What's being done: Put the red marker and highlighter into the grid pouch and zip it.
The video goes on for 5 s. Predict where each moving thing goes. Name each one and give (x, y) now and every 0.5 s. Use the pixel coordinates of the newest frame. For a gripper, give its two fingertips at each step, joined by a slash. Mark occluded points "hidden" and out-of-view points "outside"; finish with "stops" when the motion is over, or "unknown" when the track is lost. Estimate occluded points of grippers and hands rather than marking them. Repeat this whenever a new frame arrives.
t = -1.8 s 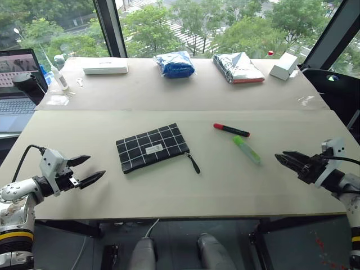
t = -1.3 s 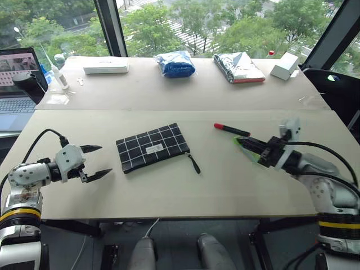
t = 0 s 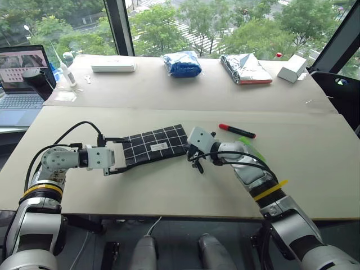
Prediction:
black grid pouch: (156, 146) (158, 145) (159, 143) (160, 138) (161, 133) (161, 131) (162, 132) (163, 132) (165, 130) (168, 129) (170, 128)
left gripper: (131, 141)/(137, 164) (141, 148)/(144, 161) (148, 155)/(150, 158) (149, 149)/(150, 152) (149, 144)/(151, 146) (151, 142)/(152, 144) (152, 142)/(153, 145) (153, 141)/(155, 144) (156, 140)/(157, 143) (157, 138)/(158, 141) (157, 137)/(159, 140)
right gripper: (185, 145)/(188, 157) (186, 145)/(189, 157) (187, 146)/(190, 156) (194, 141)/(191, 150) (201, 135)/(193, 144) (199, 135)/(189, 142) (186, 142)/(181, 146) (166, 147)/(165, 148) (167, 141)/(161, 148) (228, 132)/(217, 140) (267, 138)/(253, 146)

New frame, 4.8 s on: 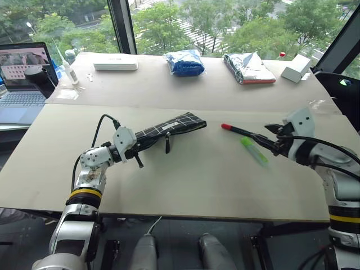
black grid pouch: (170, 128) (170, 128) (170, 128) (168, 127) (170, 129) (172, 130) (174, 132) (175, 134) (176, 136) (172, 124) (175, 137)
green highlighter: (250, 150) (252, 150) (250, 152) (232, 162) (222, 152) (216, 149) (213, 146) (205, 144) (198, 142) (184, 135) (188, 141)
left gripper: (157, 137)/(159, 140) (157, 137)/(159, 140) (157, 136)/(158, 139) (156, 136)/(157, 138) (158, 137)/(159, 140) (160, 139)/(161, 142) (162, 141)/(163, 144) stops
right gripper: (264, 126)/(251, 136) (264, 145)/(251, 152) (258, 156)/(245, 161) (241, 164)/(233, 170) (233, 153)/(225, 161) (226, 150)/(220, 158) (222, 146)/(217, 155) (213, 142)/(208, 151) (204, 138)/(200, 147) (183, 130)/(181, 138) (185, 133)/(179, 145)

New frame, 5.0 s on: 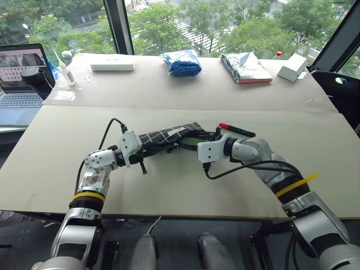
red-capped black marker: (236, 130) (236, 130) (236, 130) (236, 131) (233, 131) (232, 132) (229, 124) (211, 141) (195, 140) (186, 142) hidden
green highlighter: (188, 141) (187, 136) (190, 134) (191, 134) (190, 134) (190, 134) (190, 134) hidden hidden hidden hidden
right gripper: (185, 133)/(179, 145) (207, 116)/(197, 137) (244, 112)/(229, 130) (250, 124)/(235, 137) (246, 133)/(234, 141) (243, 138)/(238, 141) (243, 131)/(240, 136) (228, 142)/(226, 149) (203, 137)/(202, 144) (193, 135)/(191, 145) (217, 132)/(211, 149)

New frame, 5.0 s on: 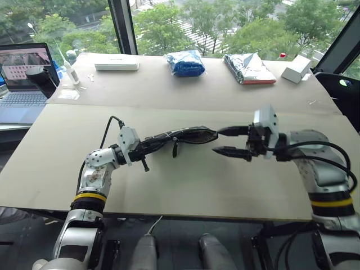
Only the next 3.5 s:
black grid pouch: (180, 138) (180, 138) (181, 138) (181, 137) (182, 136) (184, 137) (191, 144) (199, 150)
left gripper: (165, 139)/(167, 142) (165, 139)/(166, 142) (166, 139)/(168, 142) (166, 139)/(168, 142) (167, 140)/(168, 142) (168, 140)/(170, 145) (175, 139)/(178, 154) (181, 139)/(185, 164)
right gripper: (217, 132)/(211, 149) (182, 151)/(173, 163) (169, 150)/(167, 152) (186, 146)/(184, 148) (227, 137)/(223, 140) (233, 141)/(222, 151) (253, 147)/(242, 158) (274, 154)/(262, 164)

